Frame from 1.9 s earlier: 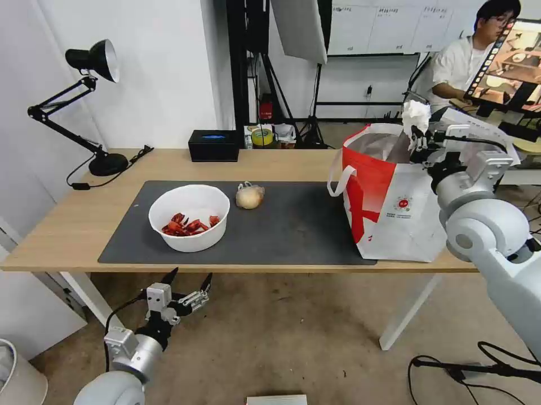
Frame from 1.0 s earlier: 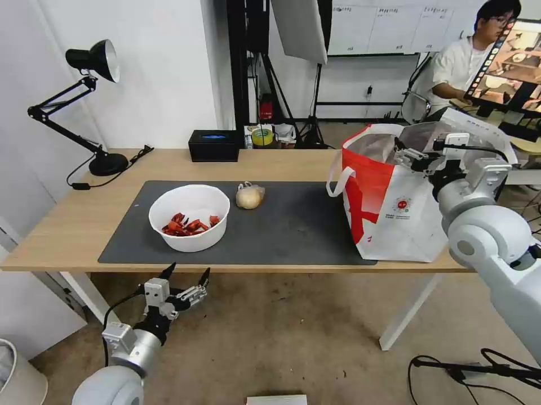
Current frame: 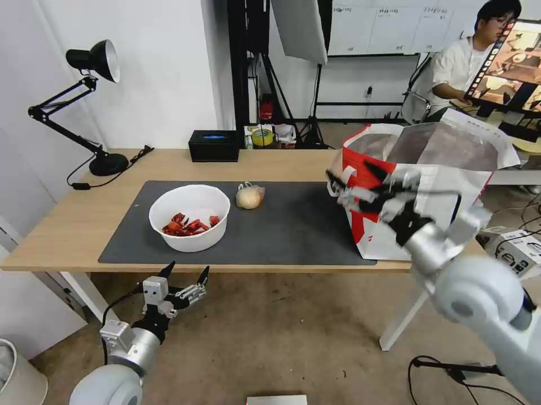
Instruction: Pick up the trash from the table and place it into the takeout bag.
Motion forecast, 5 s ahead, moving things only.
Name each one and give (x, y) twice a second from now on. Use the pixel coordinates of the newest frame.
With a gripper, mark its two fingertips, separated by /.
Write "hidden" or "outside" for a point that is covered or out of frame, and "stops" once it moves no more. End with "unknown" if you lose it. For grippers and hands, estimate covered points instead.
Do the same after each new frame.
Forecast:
robot's left gripper: (173, 264)/(209, 268) (170, 265)/(206, 268) (168, 269)/(204, 272) (169, 272)/(205, 275) (165, 270)/(201, 273) (164, 274)/(200, 277) (160, 276)/(196, 278) (158, 276)/(195, 277) (155, 273)/(192, 275) stops
robot's right gripper: (363, 166)/(327, 176) (361, 212)/(324, 223) (369, 260)/(332, 264) (370, 268)/(334, 271) (360, 241)/(325, 247) (329, 211)/(297, 222) (303, 184)/(275, 193) (278, 177)/(251, 184) (267, 176)/(241, 184) (259, 182)/(236, 191) (258, 189)/(235, 199)

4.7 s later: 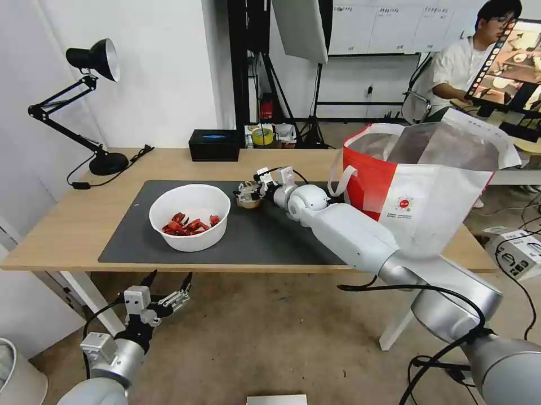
bun in clear plastic wrap: (249, 197) (246, 197) (243, 197) (254, 192) (284, 178) (342, 147) (401, 116) (440, 117) (436, 145) hidden hidden
robot's left gripper: (155, 273)/(192, 274) (155, 273)/(191, 274) (156, 274)/(192, 275) (158, 273)/(194, 274) (165, 275)/(201, 277) (170, 278)/(207, 281) (176, 279)/(212, 283) (184, 280)/(220, 284) (183, 278)/(219, 283) stops
robot's right gripper: (258, 183)/(235, 193) (257, 191)/(234, 201) (253, 193)/(233, 203) (250, 193)/(243, 197) (279, 182)/(277, 183) (308, 149)/(306, 150) (382, 88)/(379, 89) (441, 116)/(438, 116) (450, 123)/(426, 124) (458, 128)/(414, 130) (416, 121)/(373, 127)

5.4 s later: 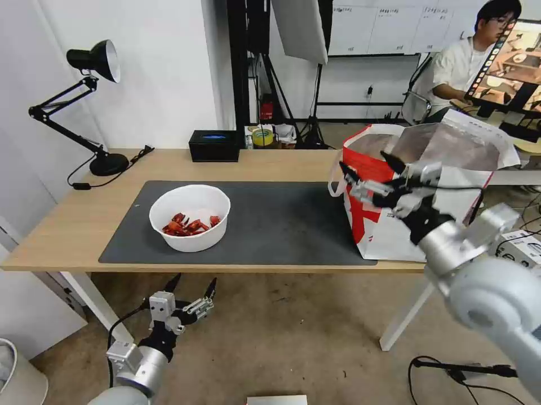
robot's left gripper: (179, 276)/(216, 280) (177, 277)/(214, 280) (179, 277)/(215, 280) (180, 280)/(216, 283) (145, 241)/(184, 242) (138, 213)/(174, 210) (140, 219)/(174, 214) (132, 226)/(165, 219) (133, 229)/(166, 220) (143, 230)/(172, 221) (156, 227)/(166, 224)
robot's right gripper: (382, 157)/(341, 167) (375, 224)/(335, 235) (385, 260)/(344, 267) (382, 277)/(343, 281) stops

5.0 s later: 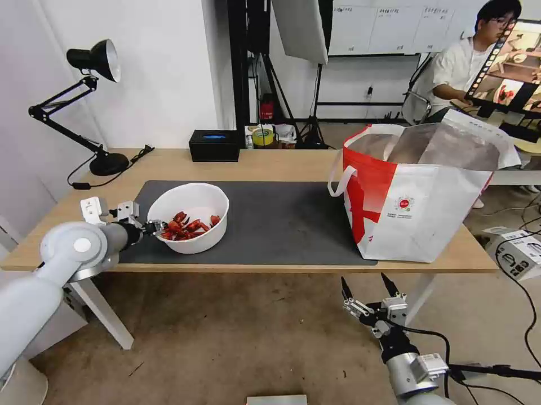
white bowl of crayfish shells: (188, 218) (198, 212) (216, 176) (254, 134) (330, 102) (368, 97) (384, 104) (401, 110) (404, 123) (401, 129) (401, 136)
robot's left gripper: (156, 227)/(166, 224) (164, 209)/(164, 209) (179, 162)/(179, 162) (217, 119)/(217, 119) (289, 88)/(289, 88) (320, 82)/(320, 82) (335, 92)/(335, 92) (355, 97)/(355, 96) (360, 106)/(360, 106) (362, 105)/(362, 105) (362, 114)/(370, 115)

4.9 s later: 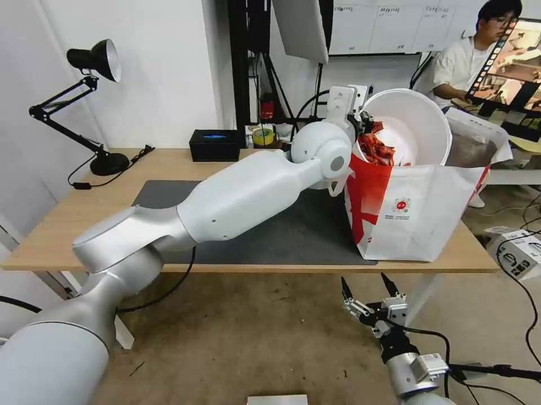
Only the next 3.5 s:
robot's left gripper: (363, 113)/(366, 113) (346, 117)/(371, 120) (285, 126)/(323, 128) (197, 161)/(231, 160) (137, 191)/(174, 188) (100, 241)/(141, 235) (107, 272)/(147, 266) (110, 280)/(149, 274)

